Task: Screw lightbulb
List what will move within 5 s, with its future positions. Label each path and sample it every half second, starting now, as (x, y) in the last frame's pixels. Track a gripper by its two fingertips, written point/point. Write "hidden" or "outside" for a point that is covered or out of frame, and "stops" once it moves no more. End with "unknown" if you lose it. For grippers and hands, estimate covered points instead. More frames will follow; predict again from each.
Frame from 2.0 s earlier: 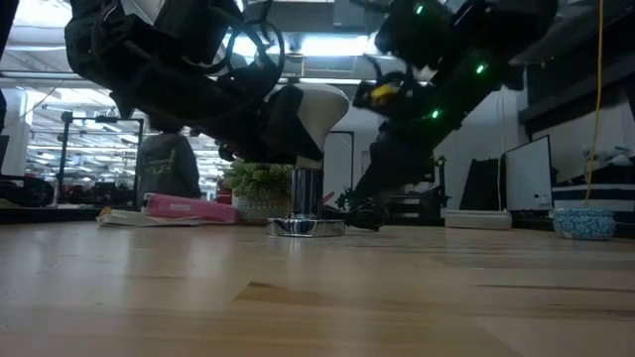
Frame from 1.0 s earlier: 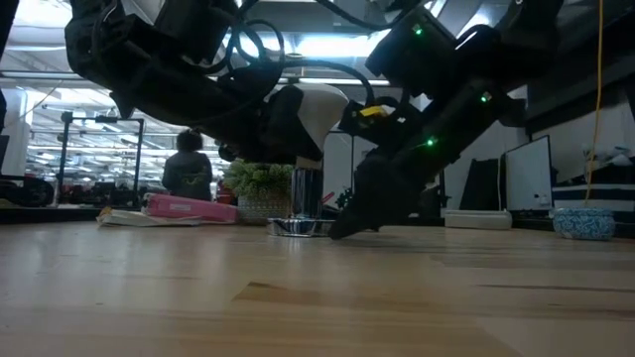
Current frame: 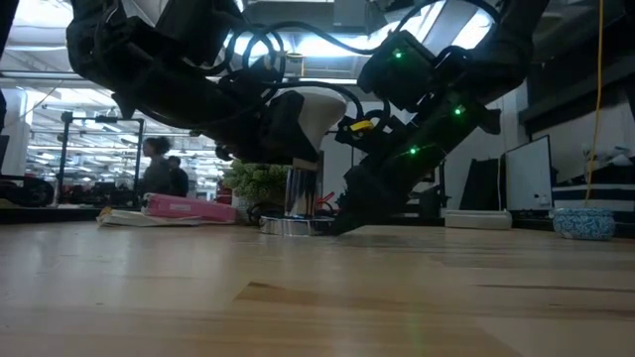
bundled black power cord: (293, 214) (295, 214) (295, 214) (295, 214) (285, 214) (246, 215) (236, 216) stops
robot's right gripper: (333, 233)/(341, 227) (341, 230)/(346, 225) (312, 196)/(319, 196) (309, 241)/(316, 237) (321, 247)/(330, 240) (336, 235)/(347, 227) (352, 231)/(361, 220) (336, 209)/(341, 207) (306, 225)/(312, 224) (321, 231)/(332, 226) (329, 221)/(341, 215)

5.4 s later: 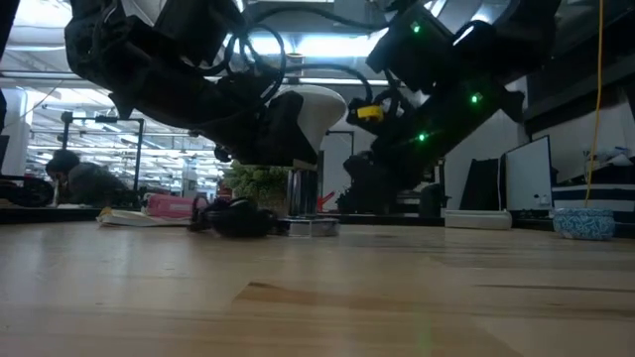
bundled black power cord: (236, 217) (239, 217) (240, 217) (250, 218) (288, 220) (300, 220) (311, 219) (320, 219) (328, 220) (339, 220) (352, 219)
robot's right gripper: (342, 210)/(353, 204) (332, 215)/(339, 215) (312, 227)/(320, 228) (320, 234)/(330, 231) (329, 229)/(340, 224) (341, 222)/(351, 217) (335, 200)/(343, 202) (312, 154)/(318, 166) (323, 216)/(333, 217) (346, 225)/(357, 219) (364, 216)/(376, 206)

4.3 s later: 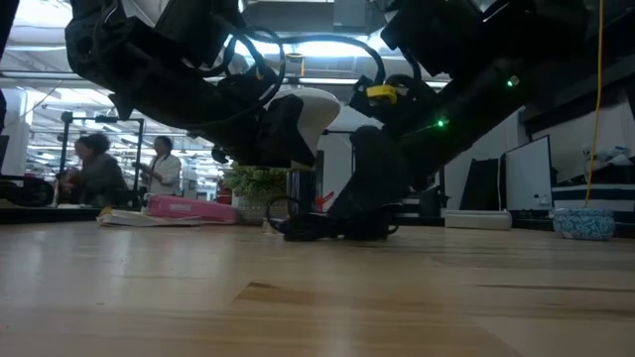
bundled black power cord: (333, 220) (347, 219) (360, 218) (364, 218) (363, 218) (361, 218) (357, 218) (352, 217) (347, 216) stops
robot's right gripper: (336, 222)/(347, 218) (354, 219)/(366, 211) (373, 206)/(384, 193) (361, 186)/(372, 178) (332, 214)/(336, 216) (325, 240)/(334, 236) (330, 237)/(339, 231) (332, 235)/(338, 229) (341, 209)/(345, 204) (318, 192)/(320, 190) (308, 236)/(313, 230)

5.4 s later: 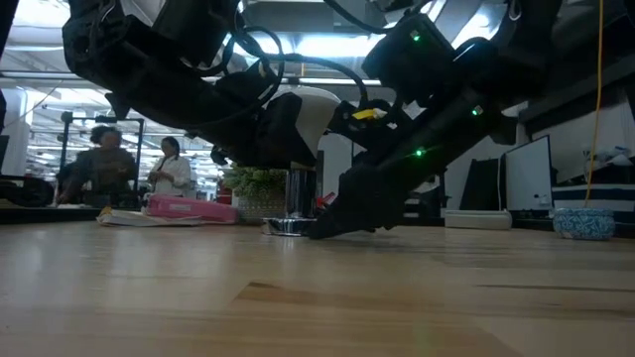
bundled black power cord: (342, 216) (317, 215) (275, 215) (262, 215) (264, 215) (257, 215) (251, 215) (230, 215) stops
robot's right gripper: (314, 237)/(321, 229) (319, 234)/(328, 226) (334, 230)/(344, 221) (343, 223)/(353, 214) (339, 217)/(344, 211) (304, 223)/(311, 220) (311, 236)/(321, 231) (328, 231)/(340, 224) (340, 220)/(351, 212) (326, 207)/(332, 206) (297, 233)/(306, 231)

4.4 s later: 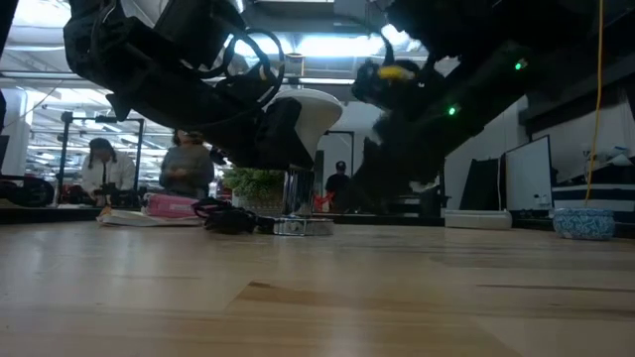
bundled black power cord: (231, 216) (231, 216) (231, 216) (238, 217) (248, 218) (256, 219) (256, 219) (261, 217) (273, 211) (284, 207) (290, 212)
robot's right gripper: (334, 208)/(340, 204) (296, 224)/(304, 223) (304, 233)/(316, 230) (320, 227)/(334, 223) (333, 223)/(348, 216) (333, 186)/(347, 182) (289, 146)/(298, 159) (277, 157)/(288, 169) (292, 209)/(304, 211) (324, 236)/(337, 232) (363, 212)/(375, 201)

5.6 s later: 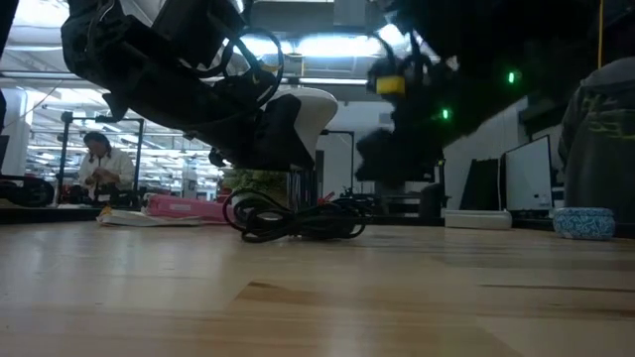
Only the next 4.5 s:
bundled black power cord: (297, 217) (306, 217) (329, 217) (334, 215) (339, 213) (341, 212) (342, 211) (344, 210) stops
robot's right gripper: (358, 176)/(370, 167) (305, 170)/(314, 178) (337, 232)/(349, 225) (356, 216)/(370, 207) (357, 220)/(369, 210) (365, 206)/(376, 194) (365, 181)/(376, 168) (365, 163)/(374, 150) (344, 198)/(343, 195) (328, 242)/(334, 235)

